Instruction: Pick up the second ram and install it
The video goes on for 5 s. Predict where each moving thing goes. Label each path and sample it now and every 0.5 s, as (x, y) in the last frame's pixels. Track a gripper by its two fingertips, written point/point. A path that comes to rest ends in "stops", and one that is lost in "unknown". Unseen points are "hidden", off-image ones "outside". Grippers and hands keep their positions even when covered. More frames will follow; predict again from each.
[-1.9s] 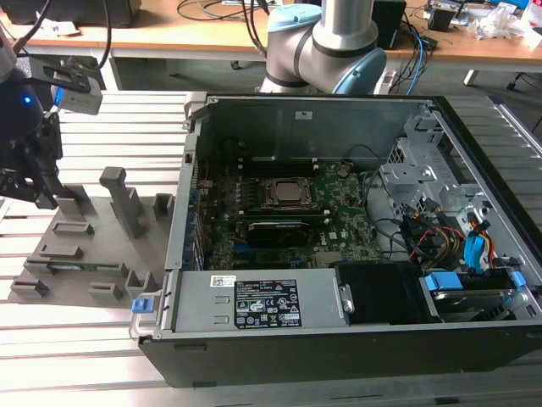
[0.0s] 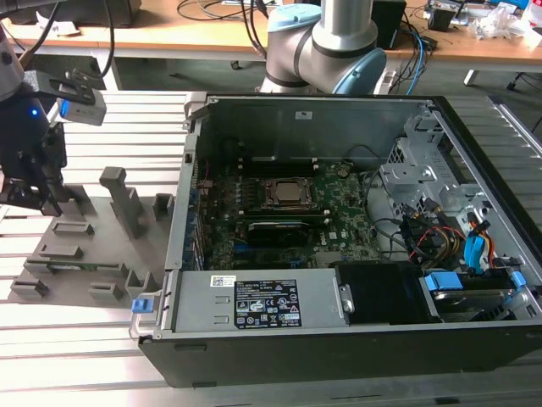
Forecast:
black robot gripper: (53, 215)/(63, 198) (55, 217)/(65, 201) (57, 220)/(67, 204) (59, 223)/(69, 207) (61, 226)/(70, 210) (62, 232)/(71, 216) (64, 238)/(72, 221) (65, 243)/(74, 227) (66, 246)/(75, 230) (68, 249)/(76, 233) (70, 253)/(78, 237)

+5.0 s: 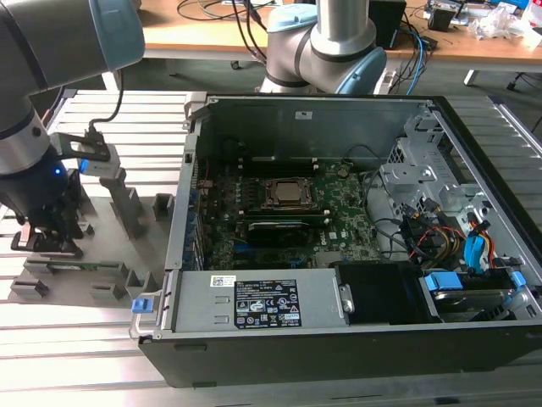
black robot gripper: (70, 253)/(78, 237) (71, 259)/(78, 243) (71, 265)/(78, 249) (72, 270)/(79, 253) (73, 274)/(80, 257) (74, 274)/(80, 260) (76, 271)/(79, 264) stops

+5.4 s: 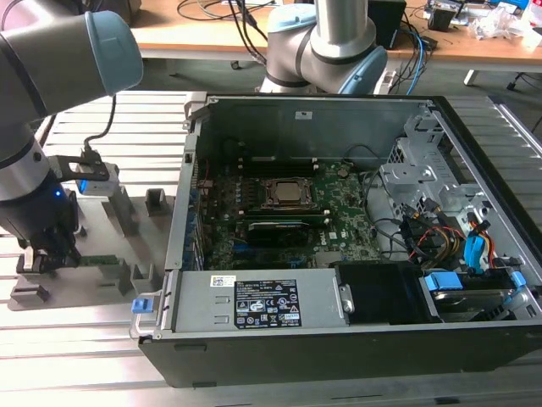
green RAM stick: (69, 262) (67, 258) (64, 255) (63, 252) (61, 249) (59, 246) (57, 244) (55, 241) (53, 239) (51, 236) (49, 234)
black robot gripper: (72, 264)/(74, 259) (69, 259)/(71, 255) (67, 256)/(69, 252) (65, 253)/(67, 249) (63, 250)/(65, 246) (61, 247)/(63, 243) (59, 245)/(61, 240) (57, 242)/(59, 238) (55, 240)/(57, 235) (53, 237)/(55, 233) (51, 235)/(53, 230)

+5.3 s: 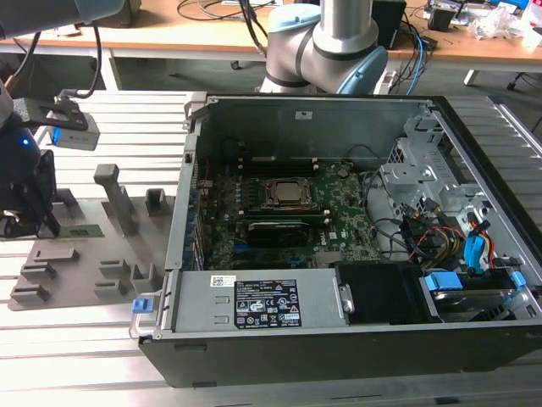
green RAM stick: (47, 232) (44, 229) (42, 226) (35, 217) (29, 208) (22, 199) (16, 191) (9, 181) (4, 173) (15, 173) (30, 173)
black robot gripper: (50, 233)/(52, 229) (47, 230)/(49, 226) (44, 226)/(46, 222) (37, 218)/(39, 214) (31, 209)/(33, 205) (24, 201)/(26, 197) (17, 192)/(20, 188) (11, 182)/(14, 178) (6, 175)/(8, 170) (17, 175)/(19, 170) (32, 175)/(34, 170)

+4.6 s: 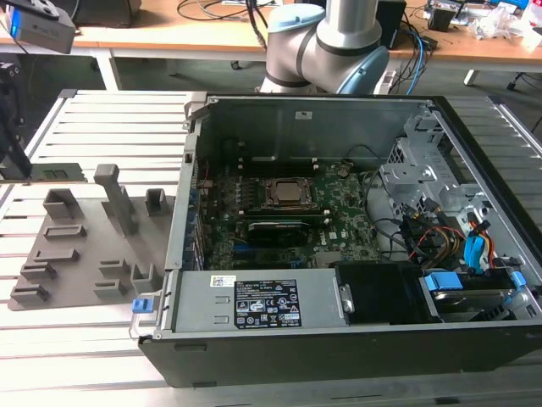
green RAM stick: (17, 173) (33, 173) (53, 173) (77, 173) (99, 173) (123, 173) (145, 173) (166, 173) (184, 172) (205, 172) (227, 172)
black robot gripper: (19, 175)/(21, 170) (35, 175)/(38, 170) (55, 175)/(57, 170) (80, 175)/(82, 170) (102, 175)/(103, 170) (124, 175)/(126, 170) (147, 175)/(148, 170) (167, 175)/(168, 170) (186, 175)/(187, 170) (207, 175)/(208, 170) (229, 175)/(230, 170)

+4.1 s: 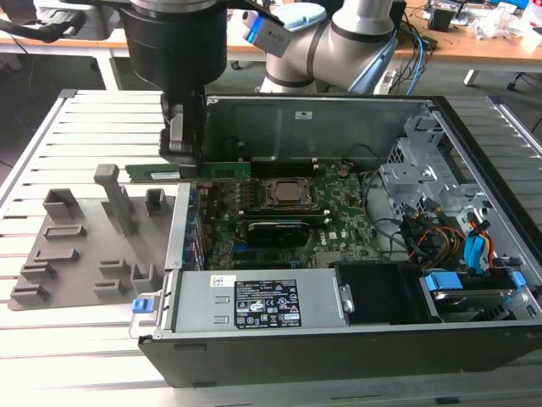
green RAM stick: (188, 172) (210, 172) (231, 172) (253, 172) (274, 172) (303, 172) (324, 172) (337, 172) (345, 171) stops
black robot gripper: (190, 175)/(191, 170) (212, 175)/(212, 170) (234, 175)/(234, 170) (256, 175)/(256, 170) (278, 175)/(278, 170) (308, 174)/(307, 170) (330, 174)/(329, 170) (343, 174)/(342, 169) (351, 173)/(349, 169) stops

